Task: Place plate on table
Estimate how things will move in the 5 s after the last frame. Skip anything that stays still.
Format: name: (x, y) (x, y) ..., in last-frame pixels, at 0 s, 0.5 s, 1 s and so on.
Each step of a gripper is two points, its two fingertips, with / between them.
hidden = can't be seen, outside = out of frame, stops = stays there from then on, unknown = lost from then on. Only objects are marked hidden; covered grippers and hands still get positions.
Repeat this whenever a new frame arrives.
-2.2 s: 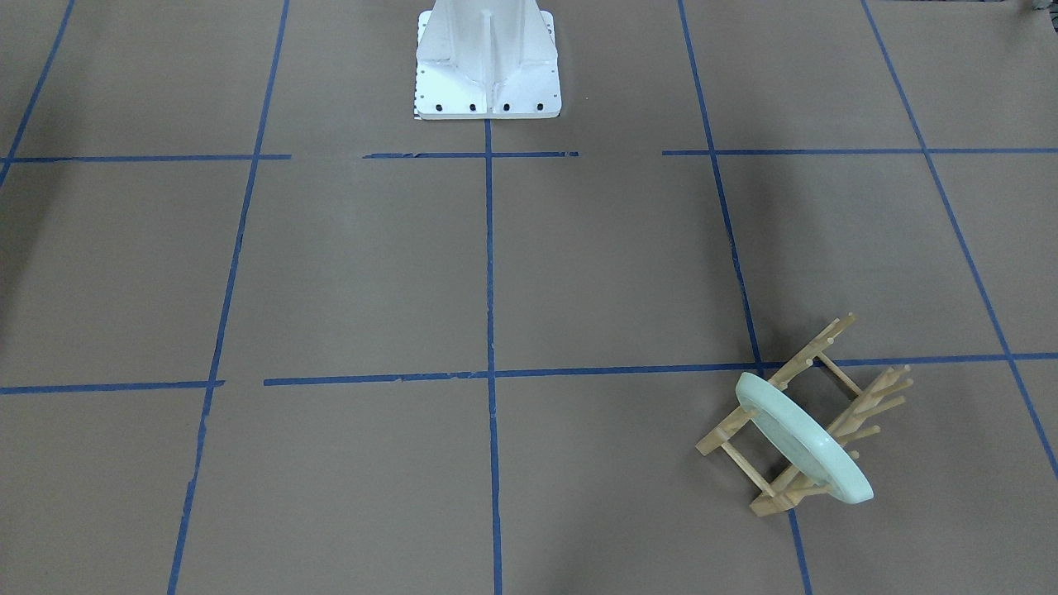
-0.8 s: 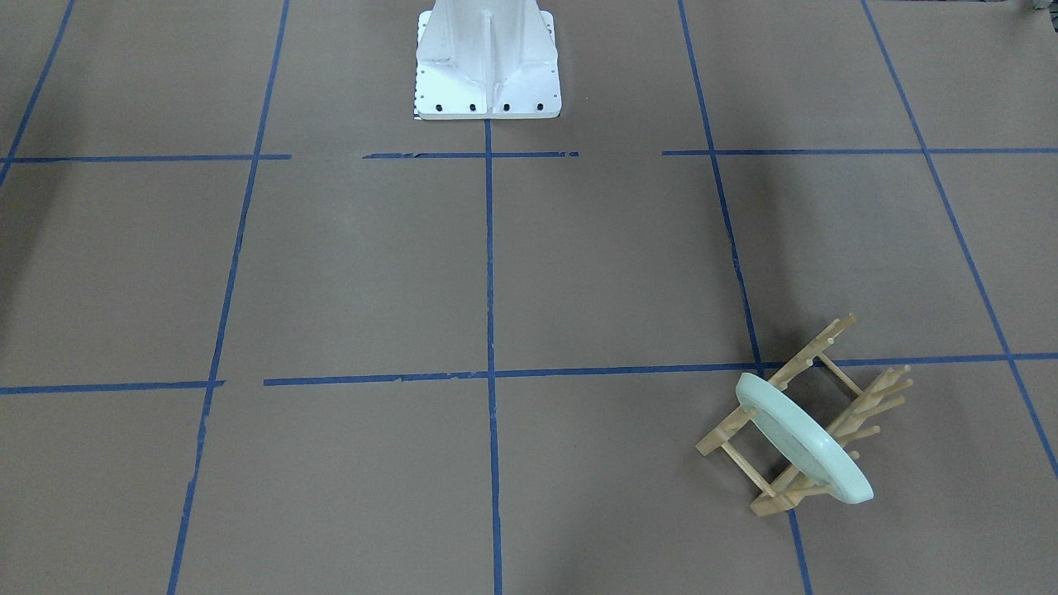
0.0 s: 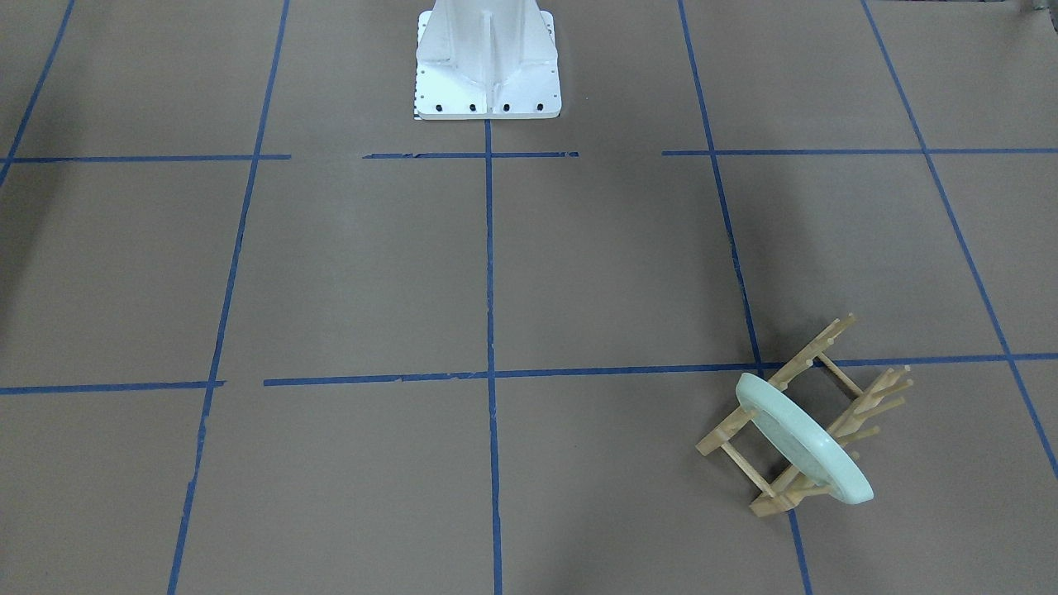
pale green plate: (803, 438) (803, 438) (803, 438) (800, 445) (795, 456) (790, 459) (765, 412) (741, 365) (713, 322) (677, 285) (641, 248)
wooden dish rack: (805, 420) (805, 420) (805, 420) (799, 421) (789, 424) (783, 432) (781, 435) stops
robot's left gripper: outside (965, 394)/(965, 421) (870, 443)/(867, 478) (826, 451)/(821, 482) (815, 476)/(814, 479) (813, 482)/(813, 484) (798, 473)/(798, 475) (768, 380)/(768, 382) (656, 292)/(654, 295) (619, 243)/(616, 245) (589, 263)/(586, 265)

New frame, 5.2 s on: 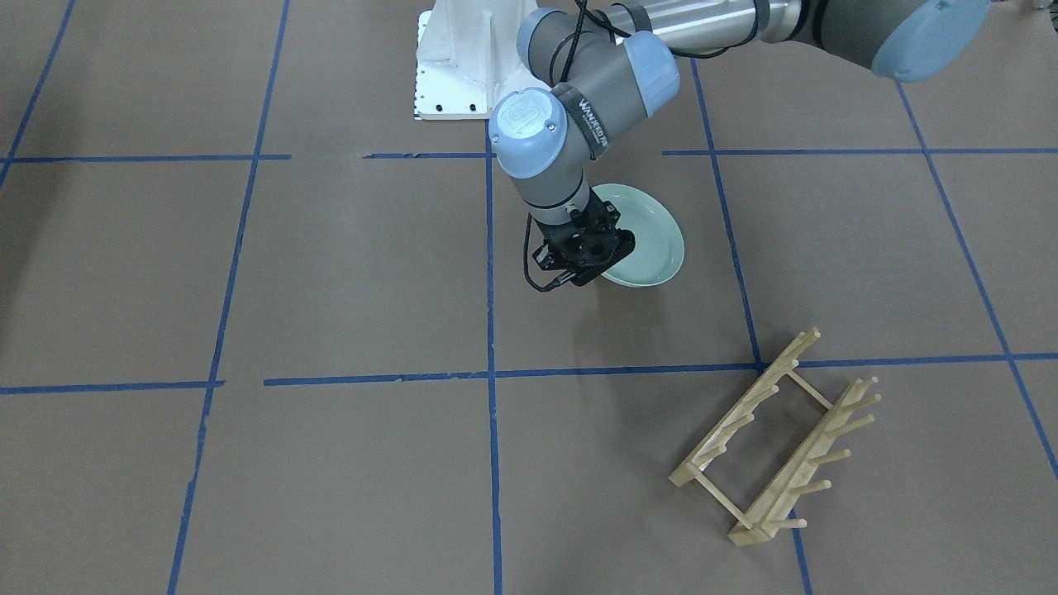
robot's left gripper: (586, 263)/(583, 265) (573, 255)/(569, 257) (585, 260)/(550, 275) (732, 291)/(663, 308) (1010, 317)/(930, 318) outside outside outside outside stops

